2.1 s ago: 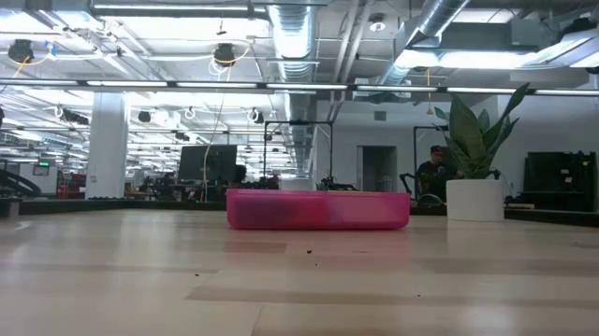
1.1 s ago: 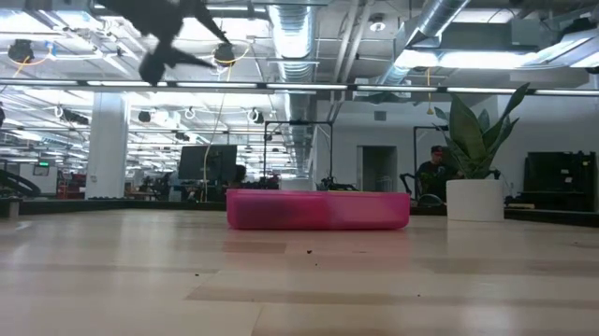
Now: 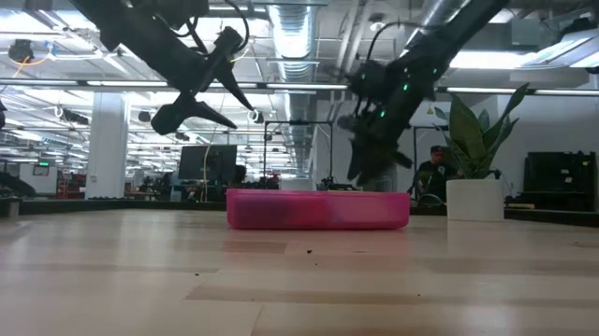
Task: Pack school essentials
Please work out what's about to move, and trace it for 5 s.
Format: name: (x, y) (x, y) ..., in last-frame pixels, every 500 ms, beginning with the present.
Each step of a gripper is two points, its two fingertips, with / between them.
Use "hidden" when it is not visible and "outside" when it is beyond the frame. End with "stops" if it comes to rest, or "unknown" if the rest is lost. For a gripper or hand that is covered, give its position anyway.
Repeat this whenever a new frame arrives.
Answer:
translucent pink pencil case: (318, 209) (319, 209) (315, 201) (307, 187) (319, 187) (333, 185) (347, 181) (344, 180) (340, 180) (338, 178) (335, 179)
robot's left gripper: (236, 130)/(250, 113) (258, 147)/(261, 144) (261, 199)/(261, 199) (260, 201)/(260, 201) (279, 173)/(279, 173) (271, 95)/(277, 84) (196, 111)/(197, 111) (272, 133)/(272, 133) (292, 137)/(292, 137) (295, 131)/(295, 131) (302, 118)/(302, 118)
robot's right gripper: (348, 182)/(357, 187) (344, 214)/(353, 218) (350, 217)/(350, 217) (341, 173)/(341, 173) (347, 163)/(347, 163) (348, 154)/(348, 154) (346, 146)/(347, 146) (337, 139)/(337, 139) (339, 138)/(346, 140) (440, 164)/(449, 166) (441, 217)/(450, 219)

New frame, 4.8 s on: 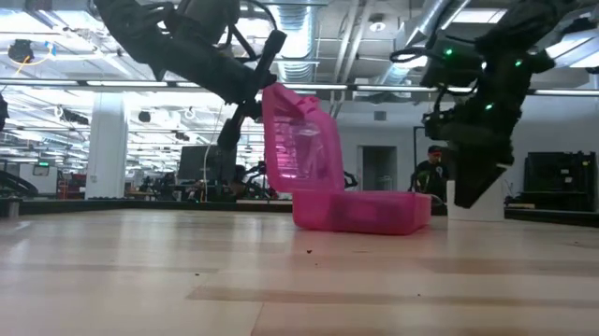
translucent pink pencil case: (339, 176) (330, 183) (329, 193) (341, 203) stops
robot's left gripper: (301, 121)/(301, 121) (319, 130)/(319, 130) (357, 153)/(357, 153) (368, 194)/(368, 194) (338, 138)/(338, 138) (318, 133)/(318, 133) (264, 231)/(264, 231) (259, 226)/(259, 226) (242, 208)/(242, 208) (311, 125)/(311, 125) (288, 191)/(288, 191)
robot's right gripper: (465, 209)/(473, 210) (406, 215)/(416, 221) (417, 170)/(424, 177) (392, 145)/(398, 152) (386, 180)/(391, 184) (388, 199)/(393, 201) (401, 212)/(404, 213) (425, 219)/(428, 221) (418, 170)/(417, 170) (400, 190)/(403, 187) (402, 208)/(405, 206)

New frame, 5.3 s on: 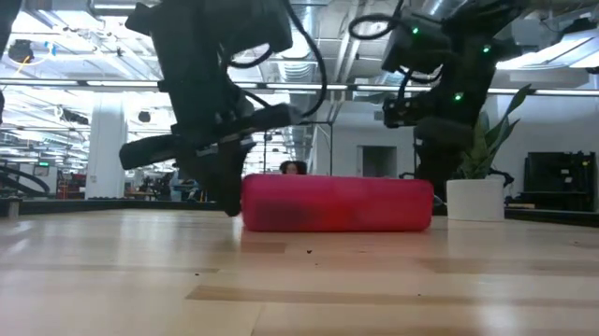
translucent pink pencil case: (337, 203) (345, 189) (353, 175) (352, 167) (343, 167) (339, 166) (329, 165) (320, 163) (297, 203) stops
robot's left gripper: (245, 214)/(245, 214) (240, 195)/(240, 195) (237, 134)/(237, 134) (225, 148)/(225, 148) (223, 72)/(223, 72) (330, 79)/(330, 79) (360, 87)/(360, 87) (362, 98)/(362, 98) (360, 146)/(360, 146) outside outside
robot's right gripper: (415, 210)/(417, 209) (436, 193)/(436, 194) (431, 108)/(432, 115) (441, 144)/(441, 151) (461, 155)/(458, 160) (481, 145)/(475, 153) (466, 155)/(458, 162) (439, 189)/(439, 191) (488, 147)/(482, 153) (486, 31)/(479, 45) outside/(520, 14)

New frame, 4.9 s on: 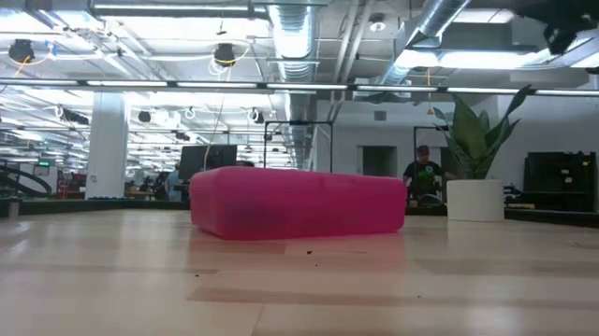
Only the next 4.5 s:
robot's left gripper: outside (166, 8)/(166, 8) (113, 24)/(113, 24) (86, 29)/(86, 29) (47, 5)/(47, 5) (80, 28)/(80, 28) stops
robot's right gripper: outside/(521, 5) (508, 36)/(505, 48) (490, 46)/(489, 58) (479, 90)/(476, 103) (479, 95)/(477, 109) stops

